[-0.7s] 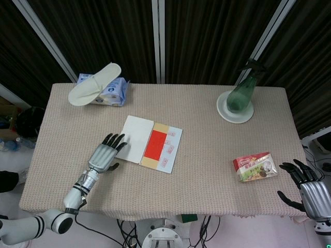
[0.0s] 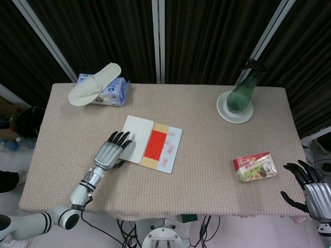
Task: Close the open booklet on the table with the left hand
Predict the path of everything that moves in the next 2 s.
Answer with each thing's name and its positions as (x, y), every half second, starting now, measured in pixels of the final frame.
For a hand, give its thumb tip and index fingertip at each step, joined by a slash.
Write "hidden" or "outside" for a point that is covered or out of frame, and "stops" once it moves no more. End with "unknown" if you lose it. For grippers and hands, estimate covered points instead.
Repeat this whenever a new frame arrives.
yellow and cream booklet: (149, 145) (151, 143) (159, 144) (162, 146) (162, 147)
left robot hand: (124, 161)/(132, 141) (127, 158)/(137, 133) (139, 158)/(149, 135) (151, 163)/(162, 143) (152, 160)/(163, 140)
right robot hand: (281, 192)/(283, 166) (285, 193)/(288, 167) (285, 194)/(289, 168) (288, 195)/(292, 169) (290, 195)/(294, 169)

